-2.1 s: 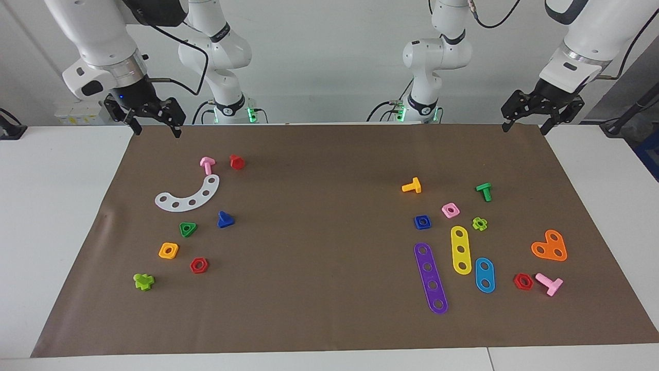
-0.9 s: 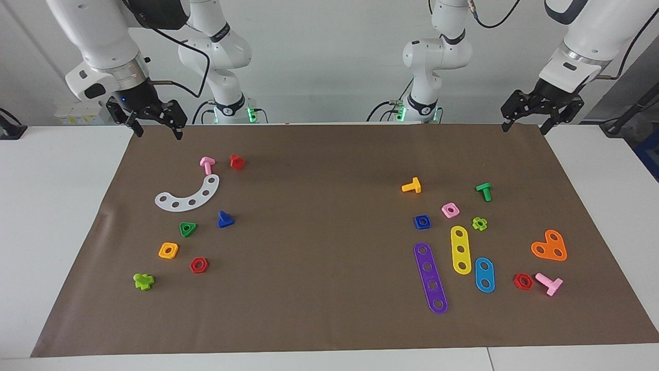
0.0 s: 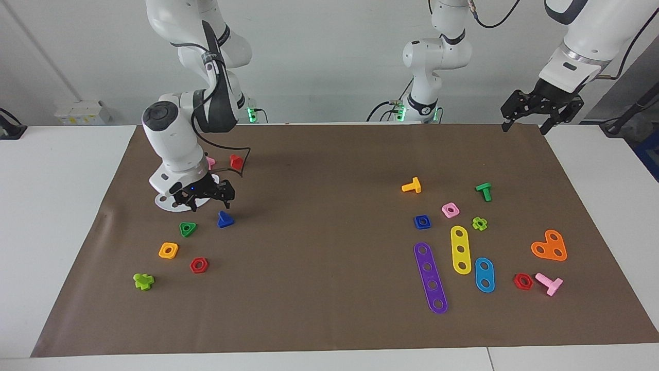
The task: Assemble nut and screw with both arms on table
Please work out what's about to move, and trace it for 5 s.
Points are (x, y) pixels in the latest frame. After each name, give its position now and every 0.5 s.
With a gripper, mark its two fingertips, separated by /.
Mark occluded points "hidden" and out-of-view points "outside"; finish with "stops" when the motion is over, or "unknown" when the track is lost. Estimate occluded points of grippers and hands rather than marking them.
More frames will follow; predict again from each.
blue triangular-head screw: (226, 220) (226, 220) (226, 220) (226, 220) (226, 220) (223, 218) (220, 215) (266, 207) (310, 201) (337, 206) (339, 208)
robot's right gripper: (196, 210)/(227, 207) (212, 215)/(240, 212) (213, 219)/(235, 215) (215, 219)/(230, 217) (217, 219)/(229, 217) (220, 219)/(226, 218) (216, 215)/(222, 214) (245, 200)/(251, 200) (309, 199)/(316, 199) (336, 205)/(342, 205) (335, 207)/(341, 207)

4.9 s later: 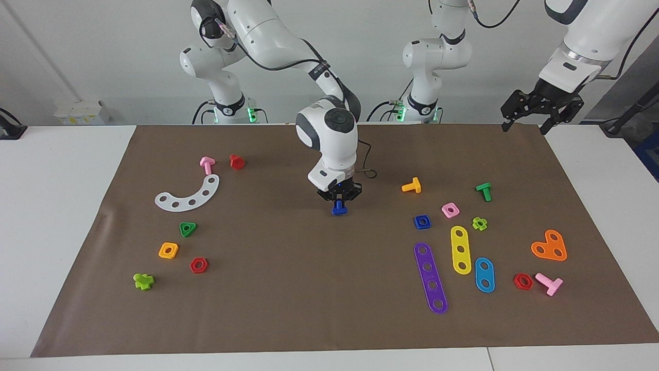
blue square nut: (422, 222) (422, 222) (422, 222) (422, 222) (422, 222) (422, 222) (422, 222) (424, 222) (423, 223) (416, 222) (367, 209)
robot's left gripper: (507, 128)/(543, 131) (507, 128)/(543, 131) (507, 128)/(543, 131) (506, 130)/(542, 132) (476, 159)/(510, 161) (431, 205)/(459, 204) (415, 221)/(441, 219) (414, 226)/(437, 223) (420, 226)/(433, 225) (409, 226)/(423, 224) (360, 213)/(374, 212)
robot's right gripper: (336, 207)/(341, 207) (332, 207)/(343, 208) (323, 204)/(351, 205) (267, 201)/(299, 204) (184, 178)/(219, 181) (120, 139)/(159, 143) (127, 134)/(165, 137) (135, 133)/(172, 137) stops

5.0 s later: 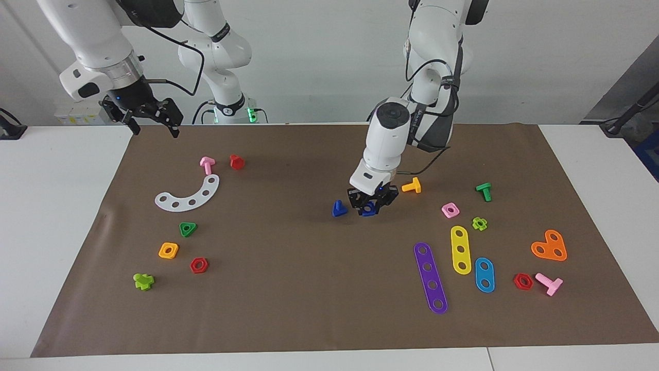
blue square nut: (368, 209) (352, 202) (340, 201) stops
robot's left gripper: (362, 213)/(376, 212) (338, 206)/(352, 206) (331, 205)/(345, 205) (329, 204)/(343, 204) (333, 204)/(347, 203) (331, 207)/(345, 206) (334, 206)/(347, 205) (329, 205)/(352, 204) (328, 202)/(356, 202) (340, 204)/(353, 203) (343, 203)/(345, 203)

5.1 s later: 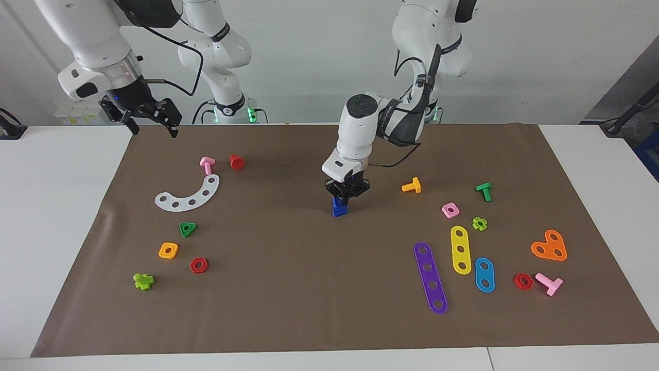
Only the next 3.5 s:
robot's left gripper: (343, 203)/(345, 203) (338, 204)/(340, 204) (334, 205)/(337, 205) (334, 204)/(340, 204) (351, 194)/(380, 193) (411, 185)/(443, 185) (464, 157)/(498, 159) (507, 136)/(544, 138)

